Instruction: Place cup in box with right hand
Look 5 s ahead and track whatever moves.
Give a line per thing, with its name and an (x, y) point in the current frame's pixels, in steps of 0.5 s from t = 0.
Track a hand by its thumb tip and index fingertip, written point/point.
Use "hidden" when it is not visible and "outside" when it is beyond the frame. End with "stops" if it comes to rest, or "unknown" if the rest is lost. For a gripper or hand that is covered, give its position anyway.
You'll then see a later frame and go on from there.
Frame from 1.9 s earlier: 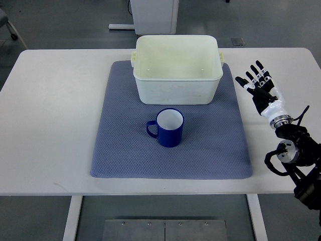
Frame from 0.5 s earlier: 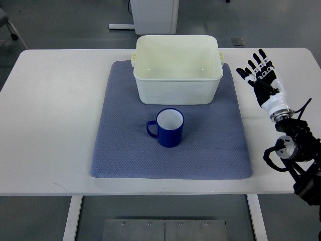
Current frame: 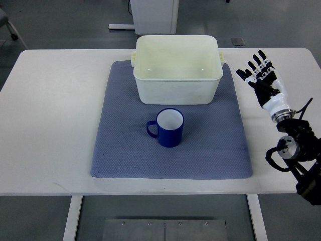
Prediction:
five-fingered robot hand: (237, 71)/(260, 51) (250, 63)/(274, 41) (247, 58)/(267, 21) (229, 81)/(243, 37) (211, 104)/(219, 55) (207, 111)/(213, 63) (201, 114)/(208, 68) (183, 122)/(191, 78) (170, 126)/(182, 83) (160, 132)/(174, 89) (157, 134)/(170, 95)

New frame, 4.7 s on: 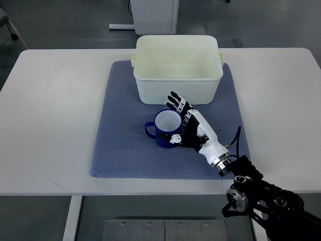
blue mug: (167, 129) (167, 129) (167, 129) (168, 129) (173, 120) (186, 90) (188, 61) (177, 48) (175, 46) (176, 58) (175, 82)
five-fingered robot hand: (157, 135)/(172, 92) (157, 134)/(168, 97) (156, 133)/(165, 102) (156, 132)/(162, 107) (161, 124)/(166, 97) (174, 97)/(178, 66) (175, 67)/(179, 35) (163, 52)/(170, 23) (160, 49)/(168, 23) (161, 54)/(174, 27) (162, 59)/(185, 18)

